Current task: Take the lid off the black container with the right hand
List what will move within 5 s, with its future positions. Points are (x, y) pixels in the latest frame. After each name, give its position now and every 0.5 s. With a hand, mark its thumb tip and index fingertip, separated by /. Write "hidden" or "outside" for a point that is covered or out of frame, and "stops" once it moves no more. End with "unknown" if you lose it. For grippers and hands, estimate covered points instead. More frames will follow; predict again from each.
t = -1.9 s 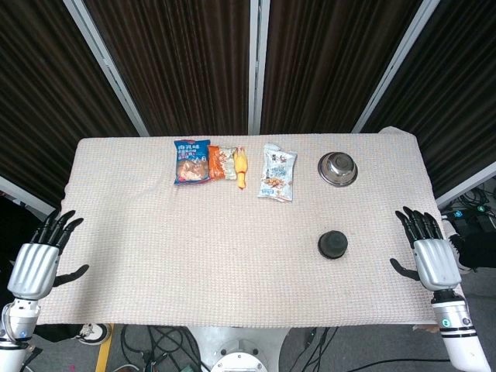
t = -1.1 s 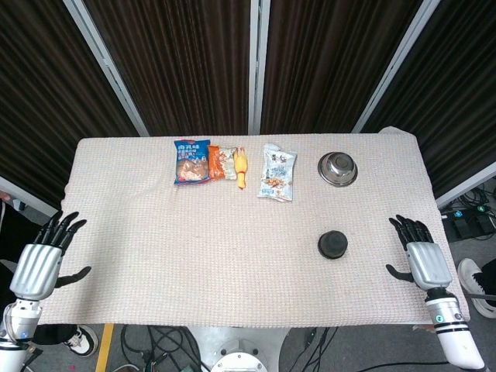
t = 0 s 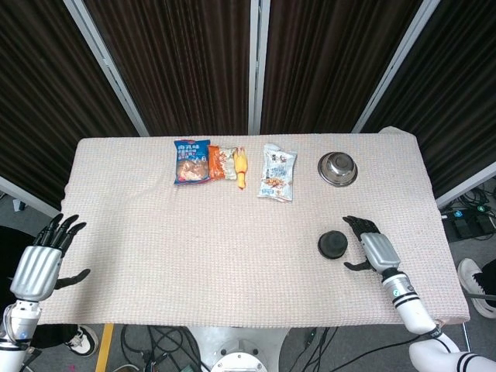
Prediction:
black dice cup lid: (333, 244) (333, 244) (333, 244) (333, 244) (334, 242) (337, 234) (340, 224) (343, 233) (355, 212) (354, 223) (322, 227)
black container base with dice: (332, 245) (332, 245) (332, 245) (332, 245) (333, 243) (336, 235) (339, 225) (342, 233) (354, 212) (353, 223) (321, 228)
right robot hand: (344, 263)/(343, 218) (336, 262)/(334, 218) (330, 260)/(329, 219) (329, 260)/(330, 226) (329, 257)/(331, 226) (332, 249)/(333, 219) (334, 240)/(334, 209) (339, 249)/(337, 218) (346, 229)/(350, 193) (348, 239)/(348, 206) (320, 243)/(315, 211)

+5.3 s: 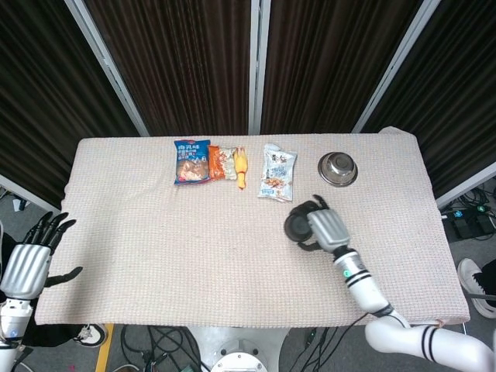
black dice cup lid: (298, 227) (329, 227) (292, 234) (323, 227) (336, 225) (299, 239) (342, 236) (336, 241) stops
black container base with dice: (298, 228) (328, 228) (292, 235) (322, 227) (335, 225) (298, 239) (341, 236) (335, 241) (331, 242) stops
right robot hand: (298, 243)/(292, 211) (325, 243)/(322, 211) (291, 251)/(284, 218) (321, 244)/(315, 210) (332, 242)/(329, 208) (296, 255)/(292, 222) (338, 251)/(335, 220) (333, 255)/(329, 225) (330, 256)/(327, 226) (334, 258)/(332, 221) (332, 254)/(332, 221)

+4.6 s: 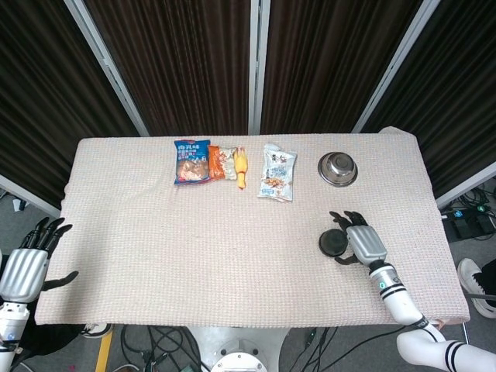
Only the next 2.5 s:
black dice cup lid: (334, 243) (333, 239) (348, 232) (365, 232) (370, 236) (370, 236)
right robot hand: (335, 258)/(333, 220) (331, 253)/(332, 222) (345, 245)/(348, 216) (364, 246)/(369, 206) (380, 251)/(383, 202) (390, 252)/(391, 202)

